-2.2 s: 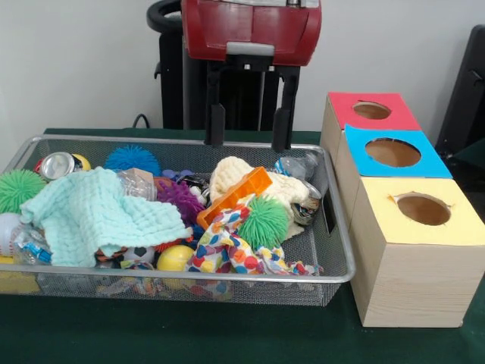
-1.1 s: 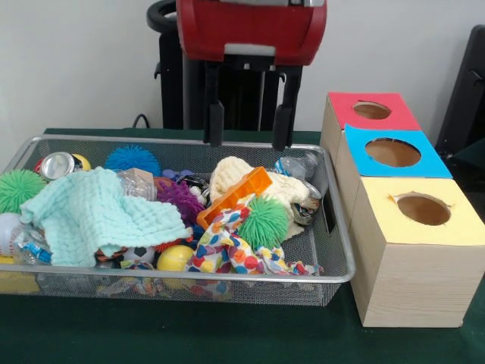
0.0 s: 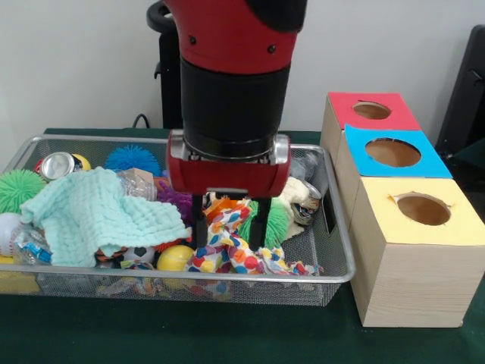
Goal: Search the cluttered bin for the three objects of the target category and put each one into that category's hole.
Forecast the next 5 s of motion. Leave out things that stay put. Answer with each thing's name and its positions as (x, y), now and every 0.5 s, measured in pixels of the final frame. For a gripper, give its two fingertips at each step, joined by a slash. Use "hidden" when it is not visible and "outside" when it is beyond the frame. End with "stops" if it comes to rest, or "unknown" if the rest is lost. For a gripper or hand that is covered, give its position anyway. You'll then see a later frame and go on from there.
gripper: (243, 246)/(201, 245) (232, 246)/(193, 245) (224, 238)/(186, 236) (229, 232)/(193, 230) (234, 240)/(200, 239) (235, 260)/(202, 259) (247, 267)/(216, 267) (258, 269)/(228, 270) (254, 268)/(225, 269) (254, 268)/(224, 269) (239, 269)/(239, 269)

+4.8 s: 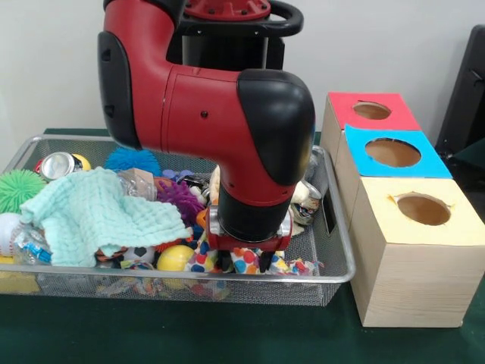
polka-dot cloth: (224, 247) (226, 247) (225, 244) (219, 227) (208, 194) (227, 149) (276, 114) (319, 99) (344, 114) (370, 128) (413, 141)
gripper: (252, 268)/(226, 269) (239, 269)/(239, 269) (239, 268)/(239, 268) (241, 248)/(241, 248) (236, 203)/(236, 203) (244, 162)/(244, 162) (305, 125)/(305, 125) (355, 106)/(355, 106) (375, 116)/(375, 116) (398, 130)/(398, 130) (438, 140)/(438, 140)

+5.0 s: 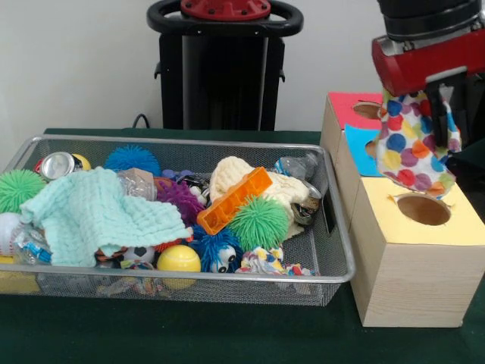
polka-dot cloth: (418, 143) (439, 174) (413, 199) (402, 212) (399, 215) (407, 212) (408, 201) (410, 202) (417, 205) stops
gripper: (452, 147)/(452, 147) (468, 176)/(468, 176) (439, 199)/(439, 199) (421, 211)/(421, 211) (415, 216)/(415, 216) (427, 211)/(427, 211) (430, 196)/(430, 196) (430, 198)/(430, 198) (436, 208)/(436, 208) stops

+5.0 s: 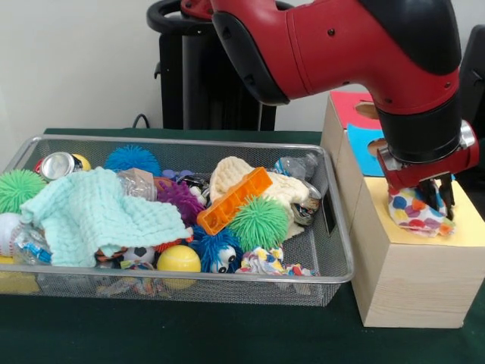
gripper: (436, 210)/(436, 210) (442, 209)/(411, 219) (442, 209)/(411, 219) (440, 208)/(410, 218) (440, 209)/(409, 218) (440, 209)/(409, 219) (441, 209)/(410, 219) (441, 209)/(410, 219) (434, 211)/(422, 215) (427, 214)/(427, 214) (427, 214)/(427, 214)

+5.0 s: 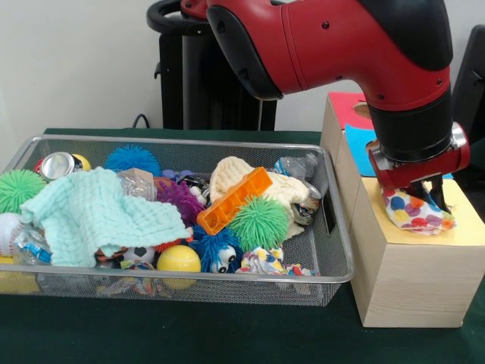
polka-dot cloth: (415, 207) (416, 207) (415, 206) (412, 202) (409, 197) (409, 197) (409, 197) (407, 197) (393, 195) (392, 194) (379, 191)
gripper: (427, 214)/(427, 214) (441, 210)/(417, 218) (444, 209)/(413, 219) (446, 196)/(414, 207) (466, 155)/(429, 167) (483, 154)/(447, 167) (457, 194)/(425, 202) (421, 208)/(391, 213) (388, 212)/(358, 215) (388, 210)/(357, 213) (373, 208)/(373, 208)

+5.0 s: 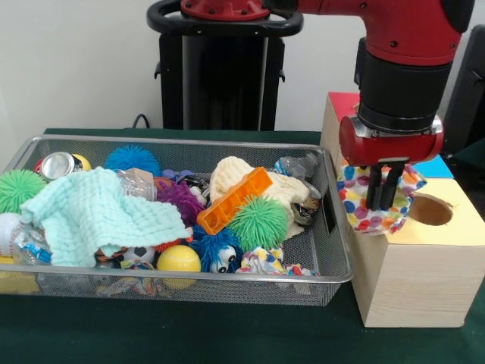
polka-dot cloth: (379, 191) (381, 192) (393, 187) (416, 177) (426, 181) (424, 187) (421, 187) (419, 188) (409, 189) (410, 187) (404, 184)
gripper: (373, 208)/(373, 208) (374, 209)/(374, 209) (393, 192)/(393, 192) (421, 167)/(421, 167) (443, 171)/(443, 171) (438, 195)/(438, 195) (437, 206)/(437, 206) (431, 212)/(431, 212) (404, 229)/(404, 229) (404, 221)/(403, 222) (418, 218)/(395, 223)

